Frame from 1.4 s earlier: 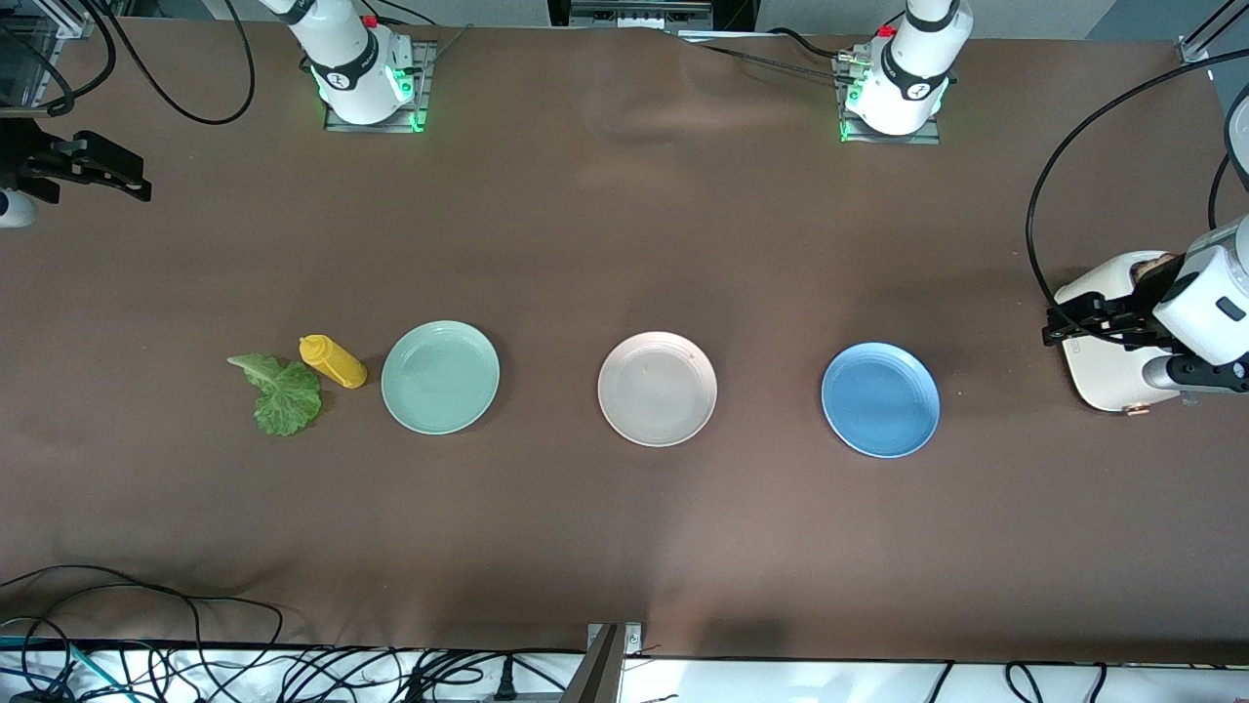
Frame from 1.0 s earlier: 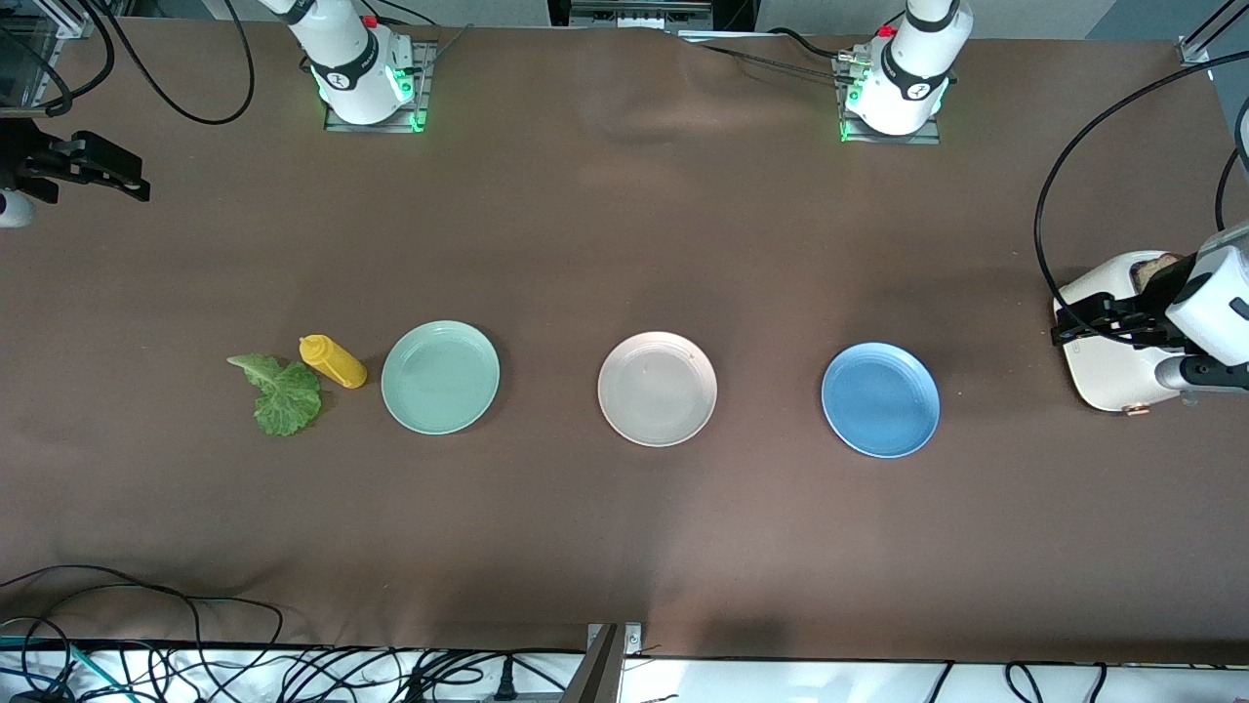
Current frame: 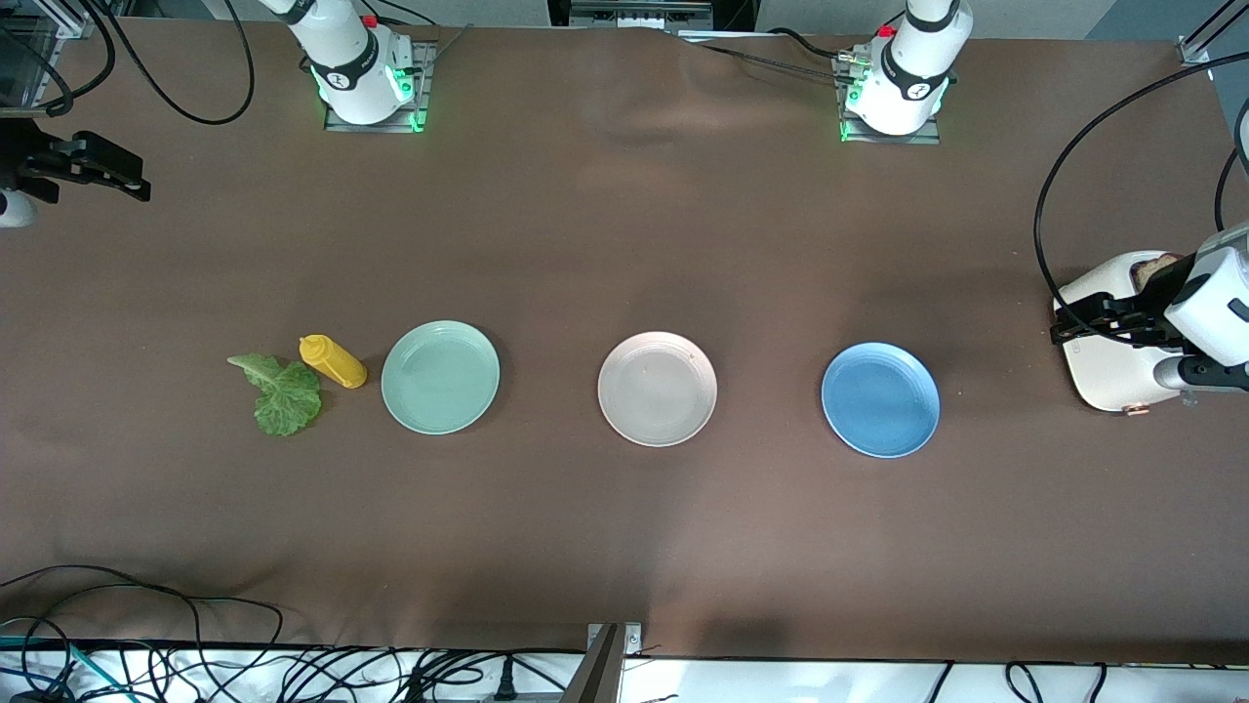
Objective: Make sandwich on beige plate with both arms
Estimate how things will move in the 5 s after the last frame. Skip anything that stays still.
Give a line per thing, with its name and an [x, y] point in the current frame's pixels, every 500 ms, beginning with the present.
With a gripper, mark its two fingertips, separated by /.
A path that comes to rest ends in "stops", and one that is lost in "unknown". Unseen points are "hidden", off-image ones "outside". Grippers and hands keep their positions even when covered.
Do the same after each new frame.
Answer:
robot's left gripper: [1055, 336]/[1128, 340] [1078, 335]/[1151, 335] [1140, 321]/[1215, 322] [1154, 317]/[1231, 317] [1136, 321]/[1204, 320] [1145, 296]/[1206, 297] [1158, 287]/[1222, 287] [1152, 286]/[1213, 286] [1162, 279]/[1190, 280] [1177, 279]/[1181, 279] [1200, 269]/[1203, 269]

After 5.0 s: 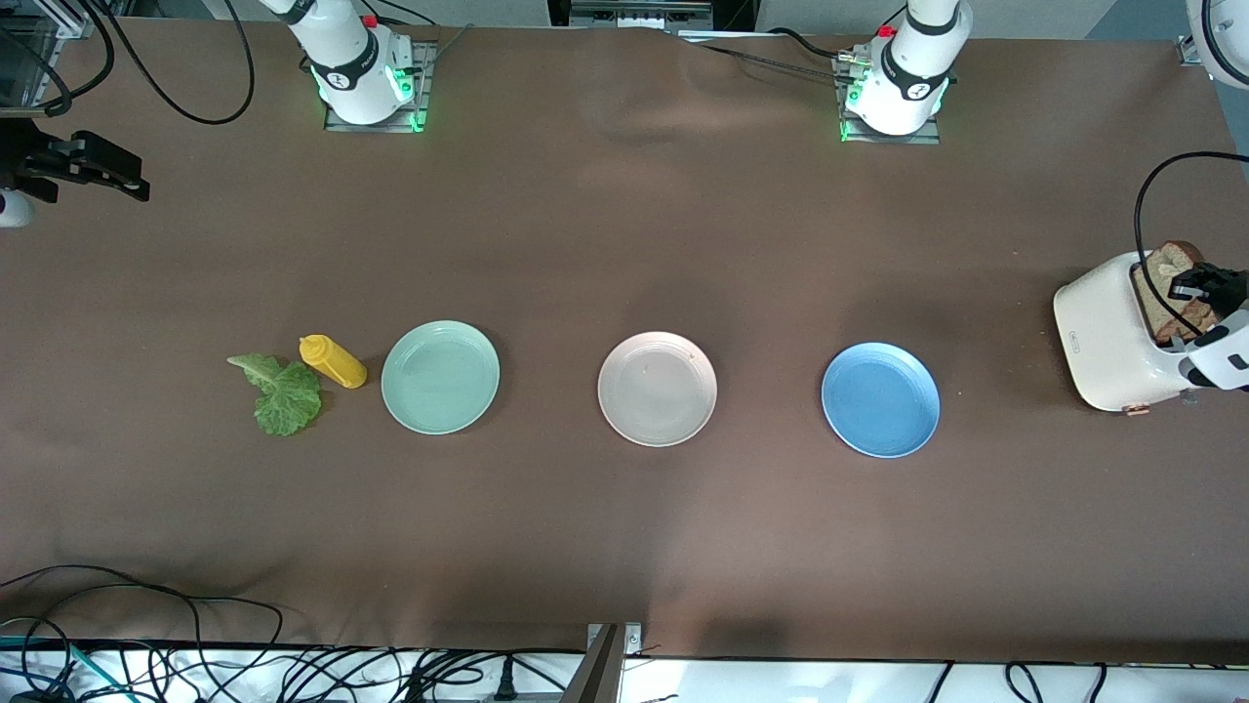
light bread slice: [1171, 291] [1119, 302] [1000, 330] [878, 363] [765, 397] [705, 410] [668, 403] [657, 395] stops
robot's left gripper: [1198, 269]/[1202, 269] [1173, 275]/[1176, 276] [1047, 291]/[1050, 291] [903, 328]/[906, 327] [786, 359]/[788, 358] [718, 374]/[720, 372] [685, 369]/[687, 368] [666, 349]/[668, 348] [666, 359]/[668, 358] stops

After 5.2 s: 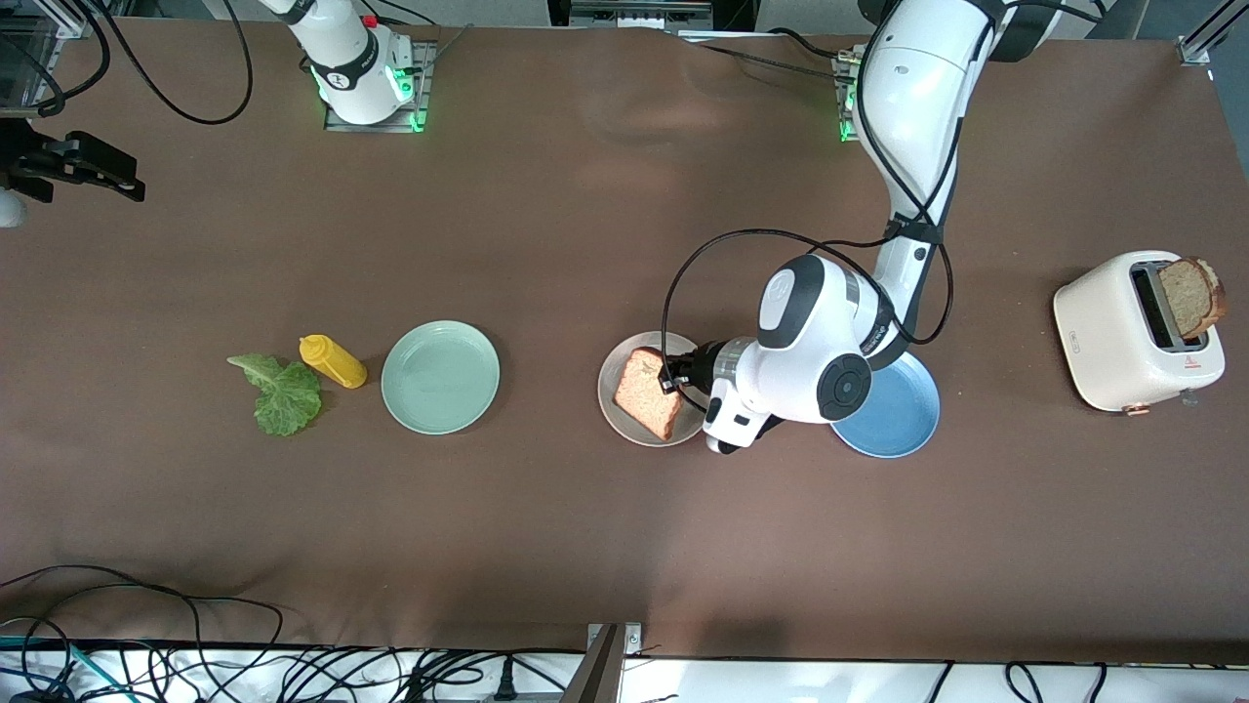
robot's left gripper: [663, 362]/[664, 361] [667, 356]/[669, 355] [672, 349]/[674, 348] [665, 354]/[687, 342] [685, 374]/[721, 351] [794, 379]/[845, 352] [899, 377]/[955, 350] [997, 361]/[1063, 342] [1051, 352]/[1118, 335] [1070, 338]/[1137, 322] [1053, 337]/[1119, 325]
robot's right gripper: [52, 193]/[138, 193] [54, 193]/[140, 193] [56, 202]/[141, 201] [65, 213]/[147, 213] [73, 259]/[152, 258] [146, 334]/[211, 327] [202, 370]/[258, 359] [231, 372]/[281, 357] [241, 375]/[288, 356] [261, 374]/[285, 363] [261, 356]/[263, 355]

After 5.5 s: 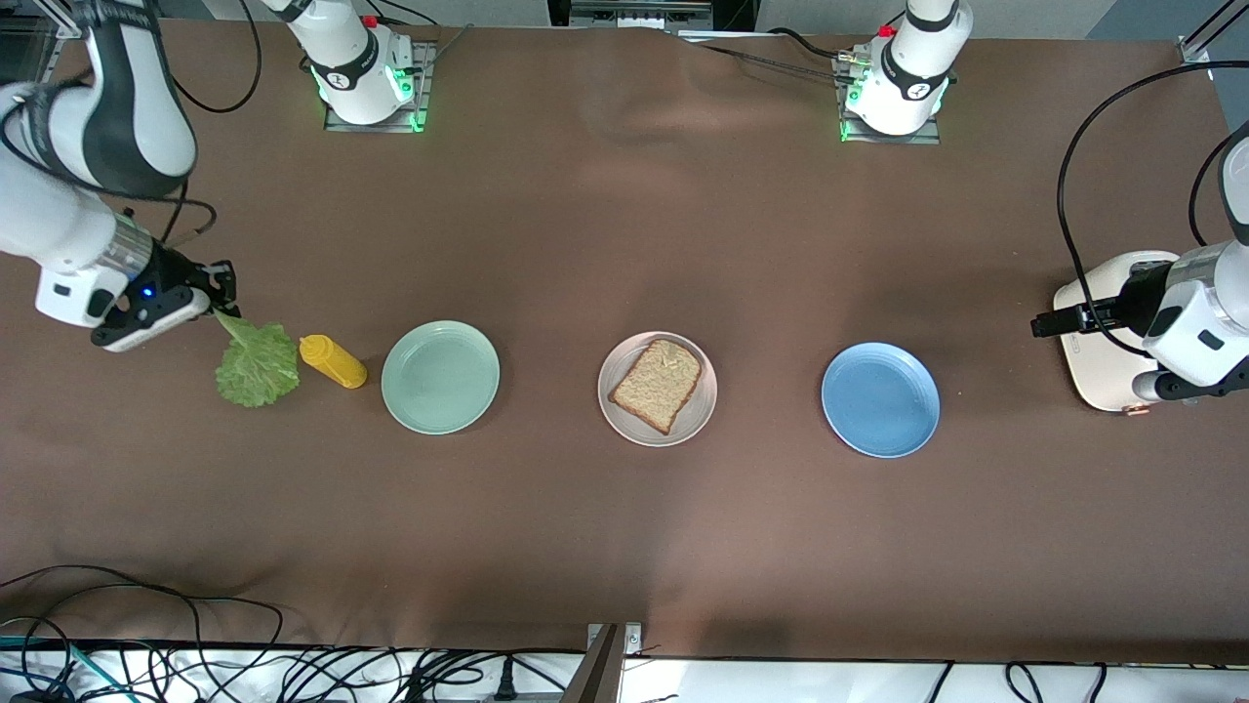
green lettuce leaf: [256, 361] [276, 345] [437, 377] [581, 375] [649, 378] [659, 387] [654, 397] stops
robot's left gripper: [1034, 328]/[1100, 318] [1032, 329]/[1098, 320] [1030, 330]/[1095, 320] [1029, 330]/[1094, 320] [1028, 330]/[1093, 320] [1027, 330]/[1093, 320] [1027, 330]/[1092, 321] [1027, 330]/[1092, 321] [1028, 330]/[1092, 321] [1064, 330]/[1130, 316] [1125, 323]/[1192, 305]
robot's right gripper: [229, 314]/[231, 313] [262, 291]/[264, 290] [420, 321]/[422, 320] [582, 318]/[584, 318] [655, 331]/[656, 330] [667, 332]/[669, 332] [651, 354]/[653, 354] [650, 358]/[652, 358] [647, 359]/[663, 359] [623, 349]/[674, 352] [531, 341]/[591, 342]

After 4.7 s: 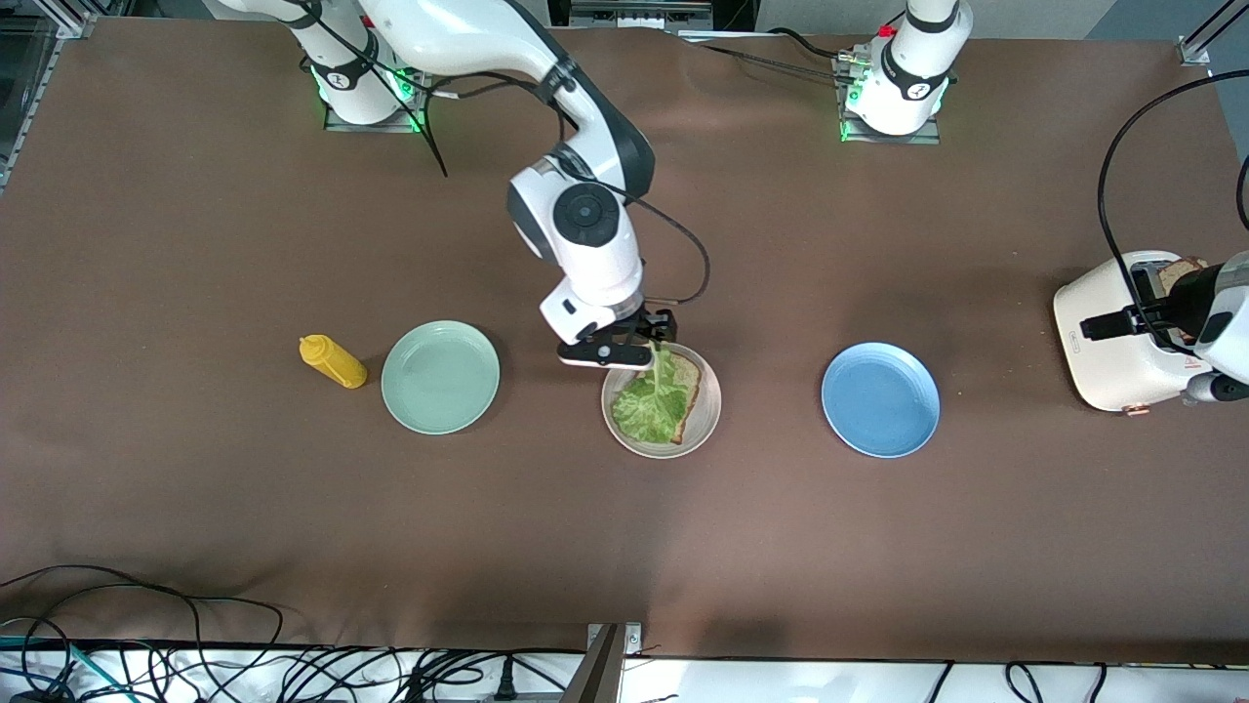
brown bread slice: [1190, 299] [1190, 299] [1190, 299] [1190, 299] [1190, 299] [1190, 299] [1189, 300] [1189, 301] [1168, 306] [1067, 315] [974, 322]
robot's left gripper: [1085, 329]/[1152, 313] [1154, 315]/[1221, 298] [1204, 303]/outside [1182, 317]/outside [1191, 296]/outside [1172, 291]/[1228, 277] [1185, 284]/[1197, 281] [1190, 285]/[1199, 283] [1207, 274]/[1215, 273] [1074, 289]/[1082, 287] [913, 315]/[919, 312]
robot's right gripper: [599, 343]/[654, 348] [482, 343]/[544, 340] [346, 340]/[409, 323] [225, 308]/[288, 285] [190, 254]/[257, 241] [183, 257]/[250, 244] [181, 257]/[248, 244] [188, 283]/[241, 246] [247, 351]/[268, 299] [277, 391]/[286, 336] [309, 386]/[311, 333]

